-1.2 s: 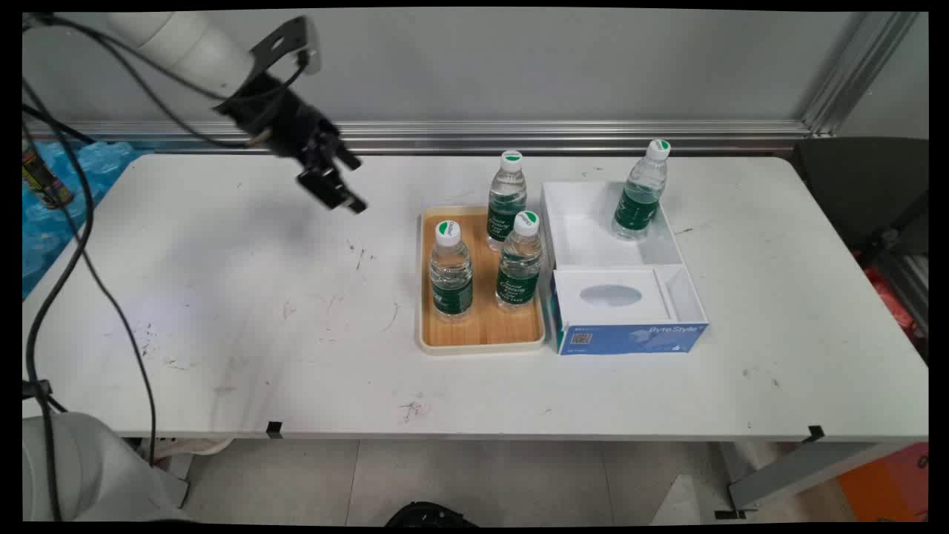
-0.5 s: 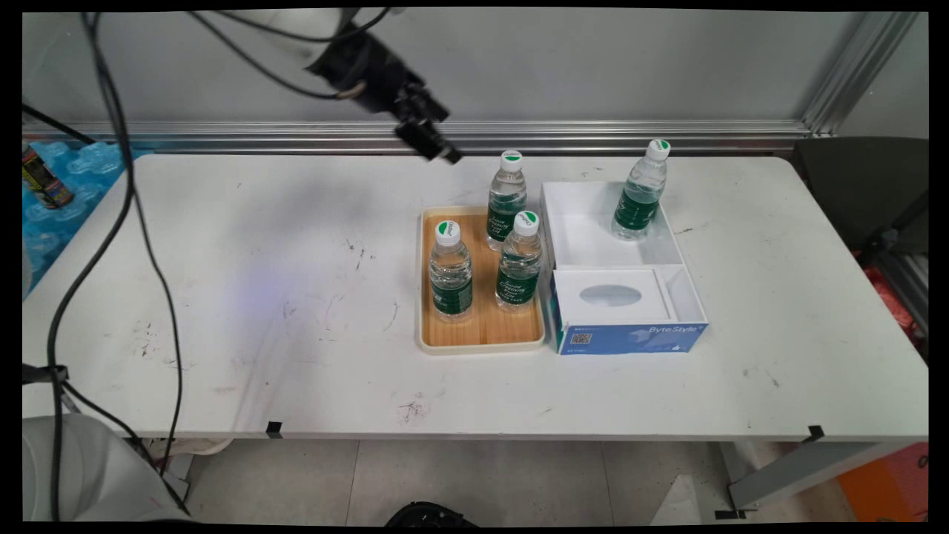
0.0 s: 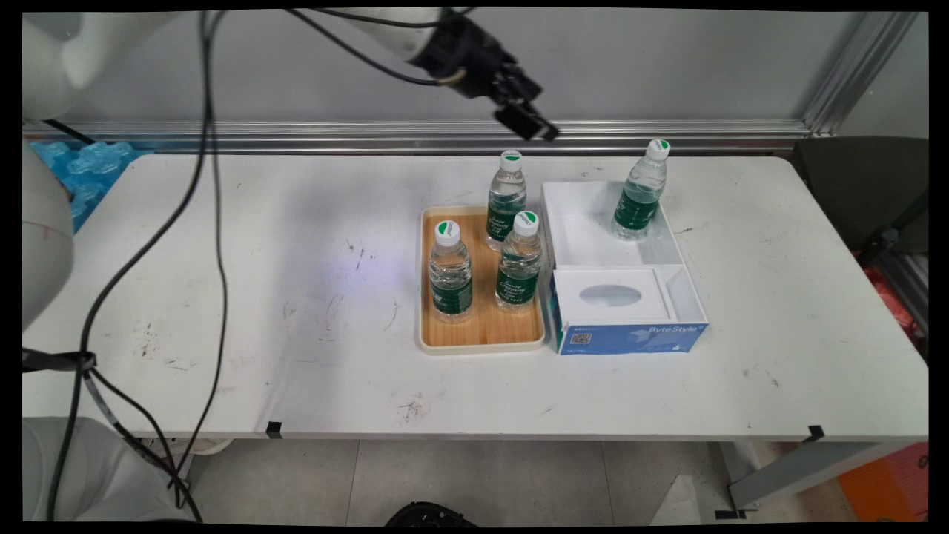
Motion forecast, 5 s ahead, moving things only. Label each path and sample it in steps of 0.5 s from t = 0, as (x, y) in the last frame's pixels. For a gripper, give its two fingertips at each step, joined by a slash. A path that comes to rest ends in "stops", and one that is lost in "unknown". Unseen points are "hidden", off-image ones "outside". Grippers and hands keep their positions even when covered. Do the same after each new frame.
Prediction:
water bottle with green label: (642, 194) (642, 194) (642, 194) (642, 194) (642, 194) (643, 194) (645, 190) (641, 174) (620, 144) (570, 120) (515, 113)
black robot gripper: (553, 135)/(535, 93) (614, 138)/(595, 96) (642, 154)/(623, 112) (654, 170)/(635, 129) (662, 180)/(644, 142) (667, 182)/(651, 151) (670, 175)/(659, 154) (668, 159)/(656, 138) (649, 131)/(637, 110) (598, 108)/(589, 87) (541, 102)/(534, 82)

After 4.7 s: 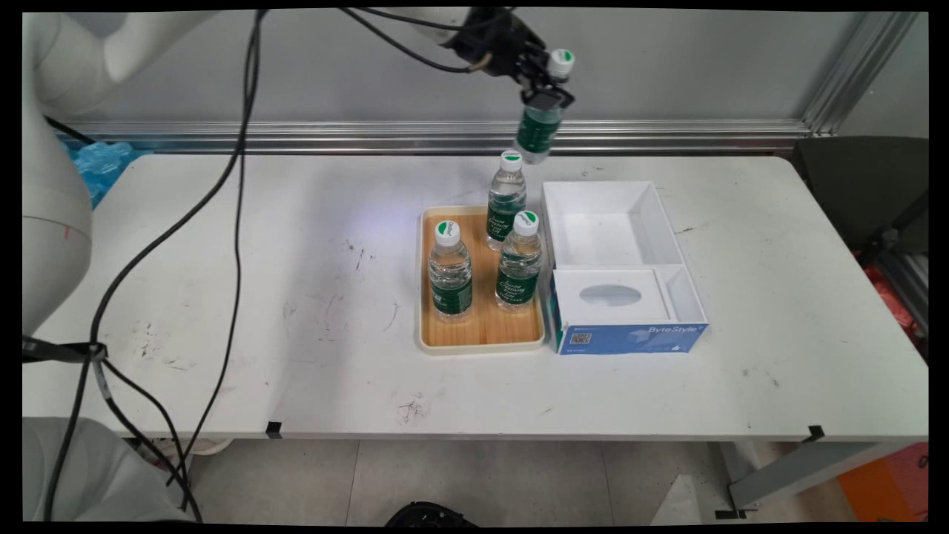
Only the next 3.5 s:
water bottle with green label: (543, 113) (490, 114) (446, 133) (422, 163) (435, 180) (446, 197) (452, 208) (450, 210)
black robot gripper: (569, 101)/(562, 80) (515, 104)/(509, 83) (470, 121)/(465, 99) (443, 151)/(438, 129) (454, 169)/(449, 146) (464, 187)/(460, 163) (469, 199)/(465, 175) (470, 209)/(466, 177)

